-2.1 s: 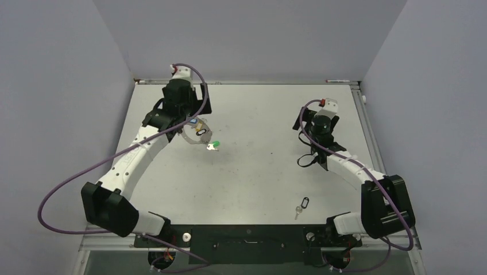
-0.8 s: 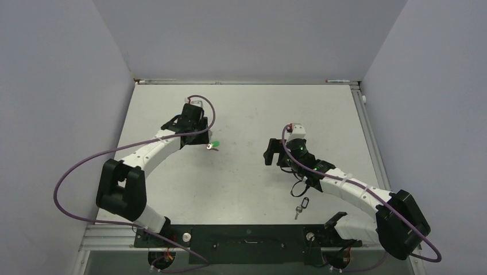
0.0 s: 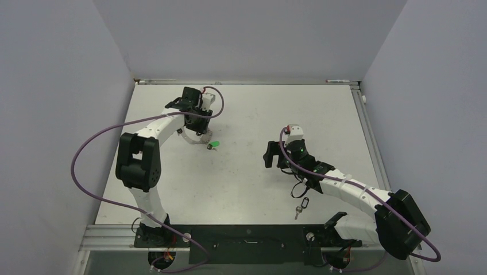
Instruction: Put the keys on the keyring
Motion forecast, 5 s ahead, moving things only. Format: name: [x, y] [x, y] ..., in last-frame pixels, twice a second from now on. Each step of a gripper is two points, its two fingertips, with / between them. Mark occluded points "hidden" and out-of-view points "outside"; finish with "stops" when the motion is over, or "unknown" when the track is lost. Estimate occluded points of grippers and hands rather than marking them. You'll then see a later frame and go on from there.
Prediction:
large metal keyring with tagged keys: [197, 133] [197, 133] [197, 133] [197, 133] [197, 135] [201, 144] [208, 157] [212, 166] stops
robot's left gripper: [199, 130]/[206, 133] [200, 136]/[205, 139] [201, 139]/[205, 141] [204, 140]/[205, 141] [203, 142]/[204, 143] [206, 152]/[208, 153] [218, 173]/[221, 173] [212, 169]/[220, 170] [197, 163]/[209, 169] stops
robot's right gripper: [264, 156]/[285, 154] [263, 157]/[283, 154] [262, 158]/[283, 155] [262, 159]/[283, 156] [261, 161]/[281, 158] [261, 161]/[281, 158] [260, 163]/[281, 160] [251, 176]/[270, 169] [225, 186]/[241, 180] [213, 184]/[224, 181] [227, 167]/[237, 165]

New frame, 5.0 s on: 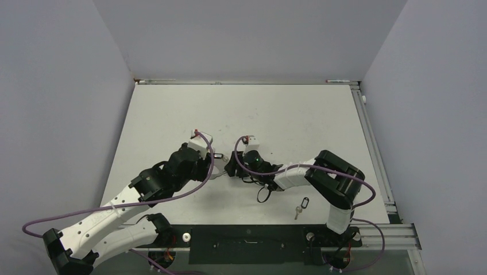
robot's right gripper: [226, 167]/[236, 166] [237, 164]/[249, 160] [223, 178]/[232, 175] [219, 173]/[227, 171] [217, 176]/[225, 172] [218, 167]/[226, 162] [219, 170]/[226, 166] [218, 171]/[225, 168] [220, 168]/[222, 167] [223, 169]/[225, 169] [226, 166]/[228, 166]

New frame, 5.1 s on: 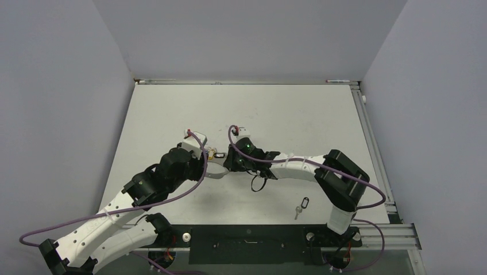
robot's right gripper: [225, 164]/[226, 164] [218, 163]/[230, 161] [224, 163]/[237, 163] [224, 163]/[231, 163] [227, 165]/[232, 165] [228, 164]/[230, 164] [230, 165]/[233, 165] [233, 155]/[235, 155] [224, 157]/[240, 158] [233, 170]/[244, 172] [237, 171]/[243, 172]

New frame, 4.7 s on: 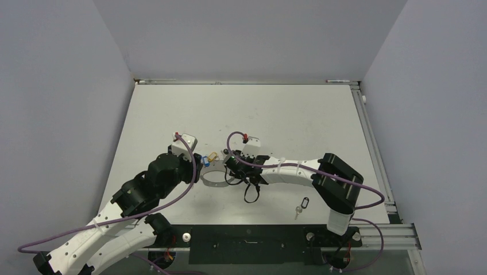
robot's left gripper: [189, 159]/[202, 163] [190, 159]/[202, 163] [190, 159]/[202, 164] [192, 159]/[204, 164] [215, 170]/[226, 179] [236, 173]/[237, 187] [239, 172]/[237, 185] [240, 174]/[239, 180] [238, 175]/[237, 182] [240, 176]/[239, 178] [238, 170]/[238, 172]
robot's right gripper: [235, 170]/[242, 171] [238, 170]/[240, 170] [235, 171]/[239, 172] [239, 174]/[243, 174] [268, 147]/[281, 150] [286, 142]/[303, 147] [286, 146]/[305, 150] stops

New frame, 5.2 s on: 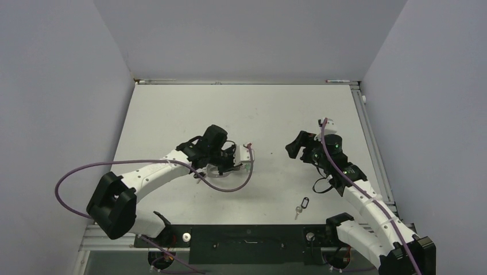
large metal keyring with tagged keys: [220, 166] [245, 167] [236, 164] [234, 167] [230, 170] [227, 172] [230, 173] [233, 175] [232, 176] [235, 176] [232, 171]
robot's left gripper: [239, 168]/[239, 169] [240, 150]/[241, 152] [239, 148]/[239, 150] [233, 151]/[233, 153] [230, 152]/[231, 154] [230, 153]/[230, 155] [230, 153]/[230, 155] [230, 154]/[231, 156] [232, 157]/[232, 159] [232, 157]/[232, 159] [224, 140]/[228, 163]
robot's right gripper: [287, 147]/[304, 149] [278, 144]/[291, 141] [254, 168]/[258, 152] [238, 182]/[238, 163] [235, 175]/[235, 158] [235, 170]/[236, 155] [237, 166]/[238, 153] [237, 164]/[238, 151] [234, 161]/[235, 152] [233, 158]/[234, 155] [234, 154]/[235, 152]

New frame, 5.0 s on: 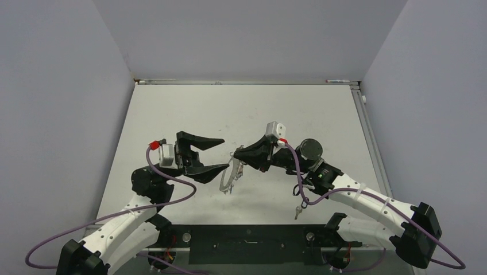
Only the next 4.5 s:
large metal keyring with tagged keys: [232, 171] [234, 165] [240, 158] [237, 159] [232, 150] [231, 148] [234, 151] [234, 157] [246, 148] [242, 157]
robot's left gripper: [223, 140]/[228, 163] [226, 144]/[234, 163] [233, 146]/[241, 166] [235, 144]/[244, 162] [233, 141]/[235, 143] [229, 143]/[230, 144] [230, 150]/[231, 152] [231, 150]/[235, 158] [236, 143]/[241, 153] [238, 139]/[244, 148]
robot's right gripper: [234, 154]/[235, 152] [236, 147]/[237, 144] [237, 142]/[238, 140] [235, 140]/[237, 138] [236, 133]/[238, 131] [242, 130]/[244, 129] [246, 135]/[248, 135] [244, 133]/[246, 133] [244, 134]/[245, 134] [239, 139]/[241, 139]

